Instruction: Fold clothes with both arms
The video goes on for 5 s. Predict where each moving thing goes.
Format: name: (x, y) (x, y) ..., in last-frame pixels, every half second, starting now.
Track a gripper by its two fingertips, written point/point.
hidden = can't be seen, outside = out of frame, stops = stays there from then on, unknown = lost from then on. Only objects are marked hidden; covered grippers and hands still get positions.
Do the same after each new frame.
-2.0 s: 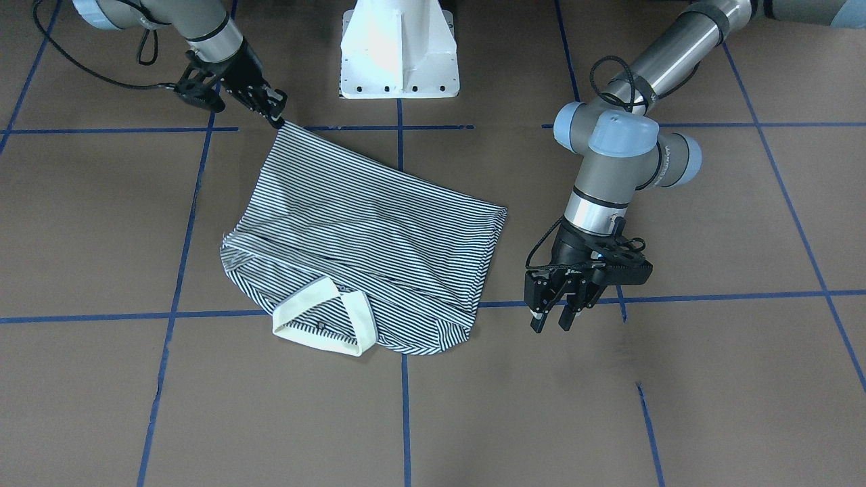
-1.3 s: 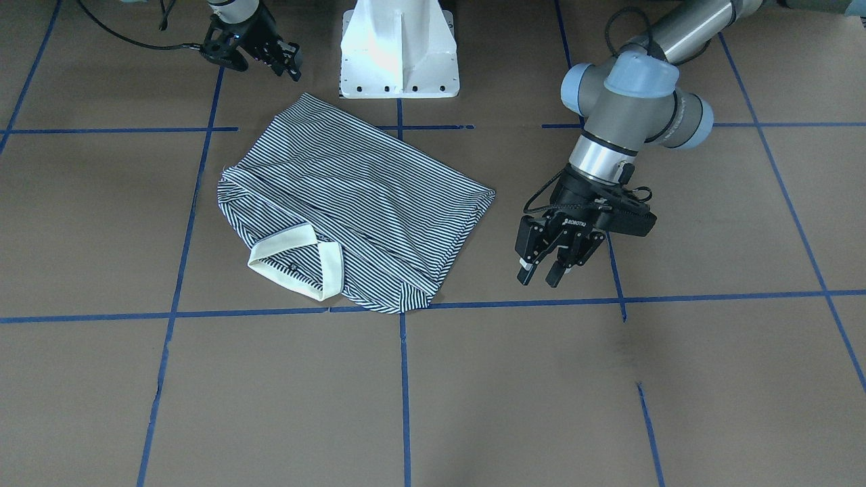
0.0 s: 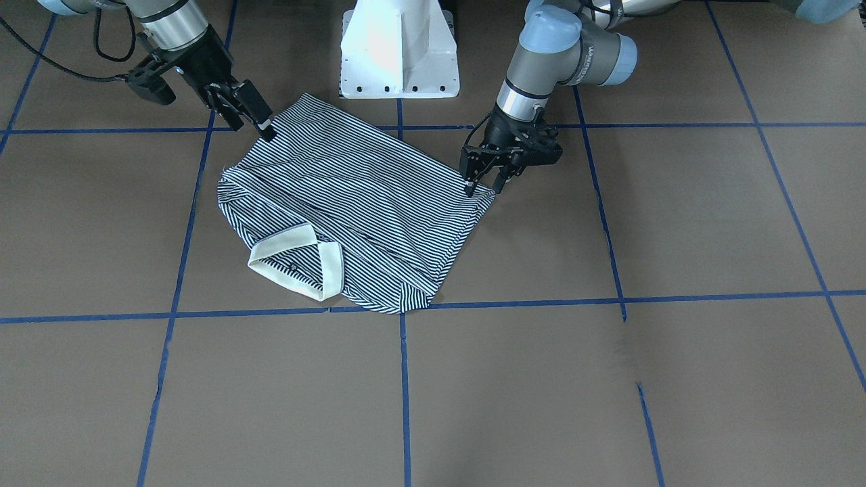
striped shirt with white collar: (352, 210) (352, 210) (352, 210) (356, 211) (383, 221) (411, 244) (432, 271) stops
robot's left gripper: (493, 193)/(467, 196) (496, 195)/(471, 199) (497, 197)/(476, 201) (490, 200)/(488, 200) (513, 216)/(513, 216) (550, 305)/(549, 305) (545, 377)/(544, 377) (567, 394)/(554, 396) (612, 359)/(584, 361) (621, 342)/(594, 344) (623, 340)/(596, 342)
robot's right gripper: (271, 141)/(241, 131) (270, 143)/(239, 133) (270, 143)/(240, 133) (271, 146)/(241, 135) (278, 149)/(248, 139) (278, 149)/(248, 139) (273, 152)/(244, 141) (290, 153)/(260, 144) (360, 161)/(321, 150) (390, 154)/(346, 149) (401, 159)/(357, 159)

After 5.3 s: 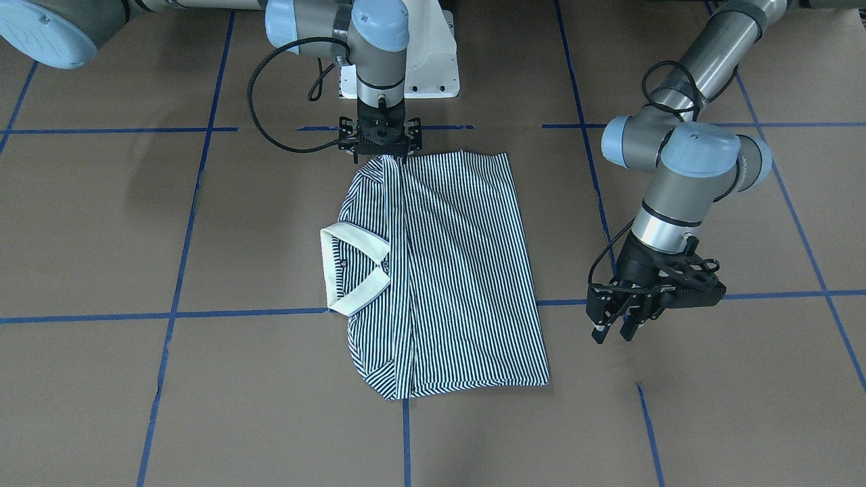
robot's left gripper: (624, 339)/(597, 341) (624, 339)/(597, 341) (624, 339)/(598, 341) (624, 339)/(597, 341) (624, 335)/(597, 336) (624, 327)/(598, 328) (624, 324)/(598, 325) stops
robot's right gripper: (406, 164)/(362, 164) (403, 169)/(360, 169) (386, 169)/(344, 169) (349, 163)/(305, 164) (365, 163)/(320, 166) (401, 180)/(357, 183) (404, 191)/(360, 194) (396, 198)/(352, 201) (373, 209)/(328, 212) (347, 213)/(300, 218) (377, 218)/(329, 224)

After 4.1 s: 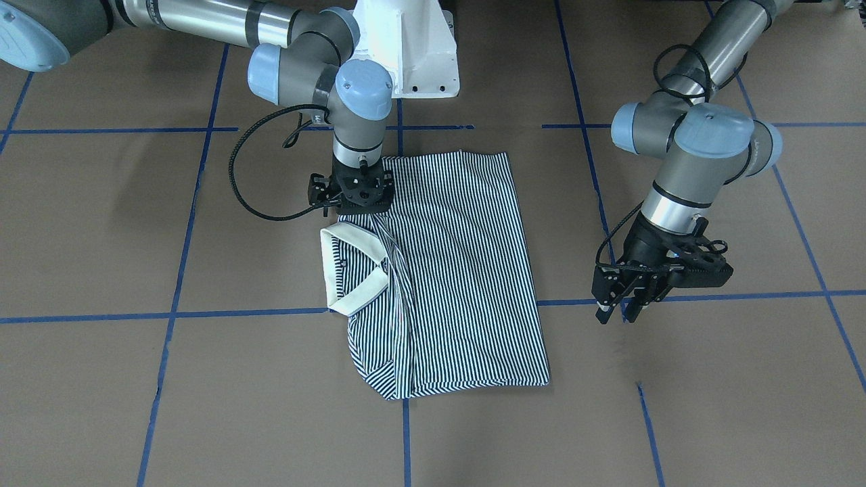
robot's left gripper: (627, 321)/(601, 322) (627, 321)/(601, 322) (627, 319)/(601, 320) (627, 318)/(601, 319) (628, 314)/(602, 314) (628, 312)/(601, 312) (628, 311)/(601, 312) (621, 306)/(595, 306) (607, 293)/(581, 292) stops
robot's right gripper: (363, 212)/(318, 216) (350, 213)/(303, 219) (388, 223)/(341, 229) (408, 241)/(362, 247) (401, 249)/(355, 255) (350, 268)/(302, 276) (328, 280)/(277, 289) (351, 252)/(300, 254) (373, 194)/(331, 184) (364, 186)/(338, 172) (364, 183)/(340, 170)

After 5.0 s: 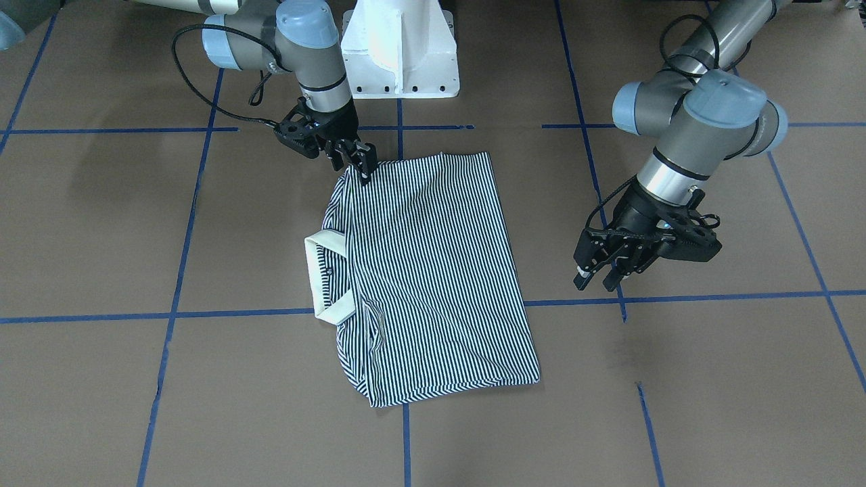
striped shirt with white collar: (425, 280) (425, 280) (425, 280) (425, 279) (425, 278) (424, 277) (423, 275) (422, 275) (422, 275) (421, 272) (414, 257)
robot's left gripper: (606, 289)/(578, 287) (609, 284)/(581, 282) (610, 281)/(583, 279) (610, 280)/(583, 278) (553, 223)/(529, 220) (500, 170)/(480, 171) (495, 158)/(475, 160) (494, 155)/(474, 157) (492, 155)/(476, 157) (483, 156)/(483, 156) (480, 150)/(480, 150)
robot's right gripper: (364, 183)/(340, 170) (358, 188)/(339, 177) (355, 189)/(339, 180) (350, 184)/(349, 183) (350, 174)/(348, 173) (349, 170)/(347, 169) (349, 170)/(347, 169) (349, 170)/(347, 169) (349, 170)/(347, 169) (349, 170)/(347, 169) (345, 164)/(344, 163)

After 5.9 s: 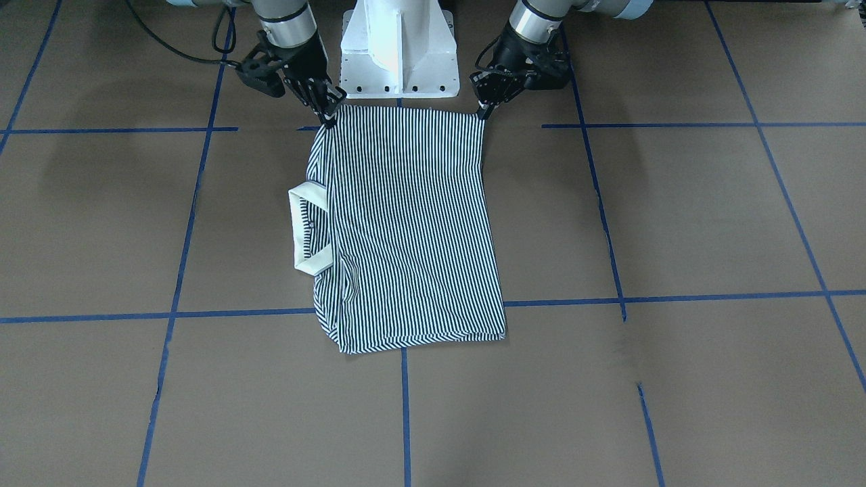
striped shirt with white collar: (401, 230) (400, 250) (399, 264) stops
robot's left gripper: (479, 106)/(479, 106) (490, 178)/(490, 178) (500, 243)/(499, 243) (514, 322)/(502, 324) (506, 305)/(488, 306) (516, 271)/(504, 271) (523, 268)/(510, 268) stops
robot's right gripper: (325, 112)/(323, 111) (327, 182)/(326, 182) (337, 271)/(333, 268) (339, 349)/(308, 326) (346, 343)/(305, 315) (376, 300)/(343, 275) (366, 274)/(338, 246) (361, 267)/(336, 241) (356, 276)/(334, 250) (357, 281)/(336, 256) (356, 281)/(341, 263)

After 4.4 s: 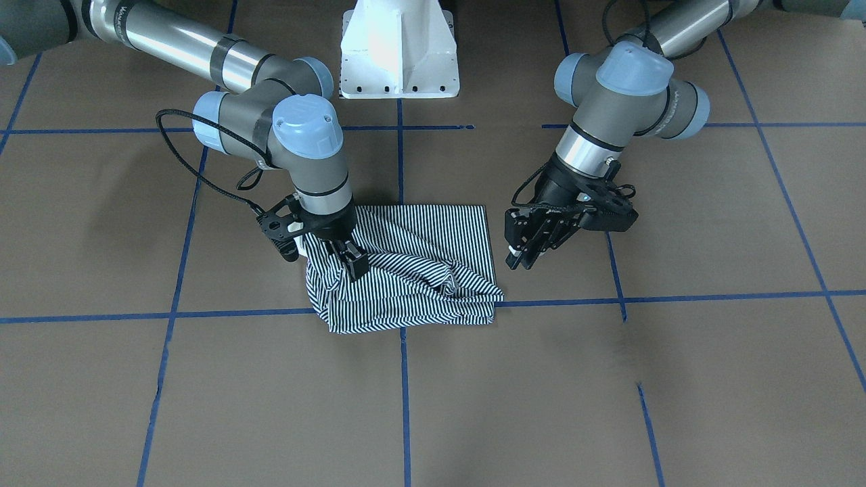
robot's left gripper: (523, 268)/(510, 268) (526, 268)/(513, 268) (528, 267)/(514, 268) (528, 267)/(514, 268) (527, 267)/(514, 268) (505, 261)/(493, 261) (433, 243)/(433, 243) (423, 260)/(423, 260) (423, 274)/(423, 274) (429, 330)/(429, 330) (445, 378)/(445, 378)
robot's right gripper: (356, 280)/(335, 255) (357, 282)/(340, 262) (350, 279)/(349, 278) (338, 300)/(337, 300) (329, 325)/(327, 323) (313, 353)/(287, 326) (251, 374)/(212, 340) (231, 350)/(191, 320) (229, 343)/(189, 314) (224, 342)/(185, 313) (222, 341)/(183, 312)

